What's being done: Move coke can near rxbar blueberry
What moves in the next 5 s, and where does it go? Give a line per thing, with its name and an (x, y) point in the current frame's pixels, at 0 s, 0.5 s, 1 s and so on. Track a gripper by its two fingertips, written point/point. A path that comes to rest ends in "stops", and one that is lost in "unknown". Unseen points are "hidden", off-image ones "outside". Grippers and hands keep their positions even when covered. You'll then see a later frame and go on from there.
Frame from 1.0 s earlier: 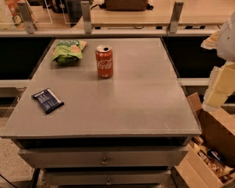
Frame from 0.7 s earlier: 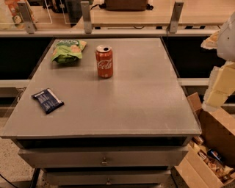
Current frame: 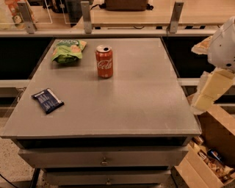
robot gripper with yellow fingers: (195, 112)/(192, 50) (178, 109)/(182, 55) (164, 105)/(173, 56) (150, 98)/(163, 55) (138, 92)/(155, 52) (123, 84)/(145, 48) (115, 80)/(138, 46) (110, 77)/(134, 46) (105, 75)/(129, 46) (103, 73)/(127, 45) (100, 71)/(124, 44)

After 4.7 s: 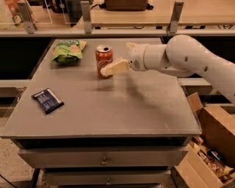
red coke can: (105, 62) (105, 62) (105, 62) (105, 62) (104, 63) (94, 61) (79, 62) (63, 66) (59, 72) (58, 76) (62, 75)
robot gripper with yellow fingers: (102, 72)/(126, 45) (99, 71)/(122, 44) (96, 68)/(115, 46) (94, 65)/(106, 50) (93, 65)/(102, 52) (83, 63)/(93, 49) (67, 65)/(77, 50) (51, 69)/(61, 53) (47, 76)/(56, 59) (47, 80)/(56, 64) (51, 80)/(61, 61)

